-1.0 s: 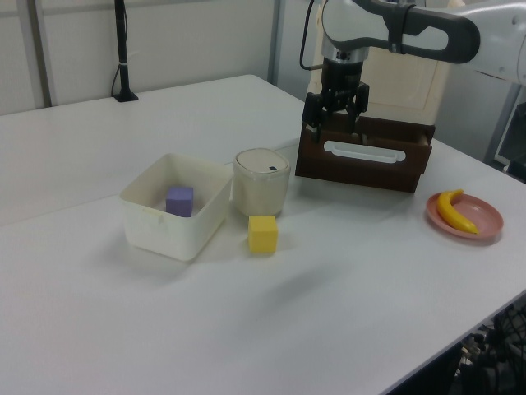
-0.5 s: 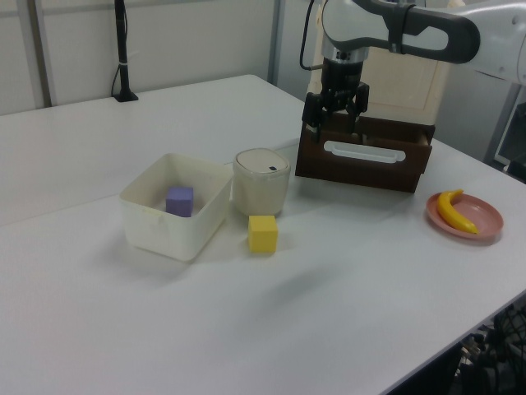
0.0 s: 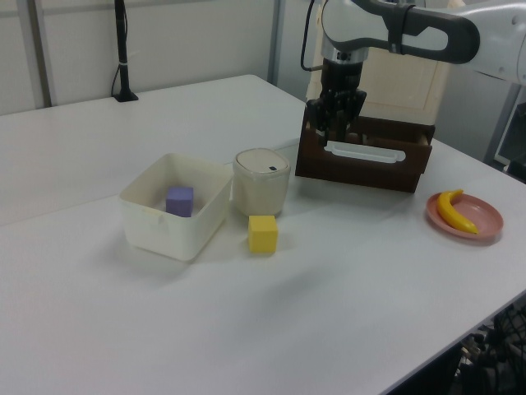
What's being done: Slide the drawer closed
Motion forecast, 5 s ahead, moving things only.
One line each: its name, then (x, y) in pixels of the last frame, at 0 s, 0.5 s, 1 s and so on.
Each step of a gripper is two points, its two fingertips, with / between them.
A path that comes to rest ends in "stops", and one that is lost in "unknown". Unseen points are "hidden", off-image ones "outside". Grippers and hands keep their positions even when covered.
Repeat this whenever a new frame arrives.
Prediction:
brown drawer with white handle: (367, 146) (367, 146) (367, 146) (367, 146) (367, 146) (367, 146) (367, 140) (367, 134) stops
gripper: (341, 138)/(322, 144) (331, 144)/(331, 144) (341, 158)/(341, 158) (352, 175)/(351, 175) (351, 177)/(351, 177) (354, 169)/(353, 169) (357, 161)/(357, 161) (359, 156)/(359, 156) (357, 157)/(357, 157) (342, 157)/(341, 157) (306, 164)/(305, 164)

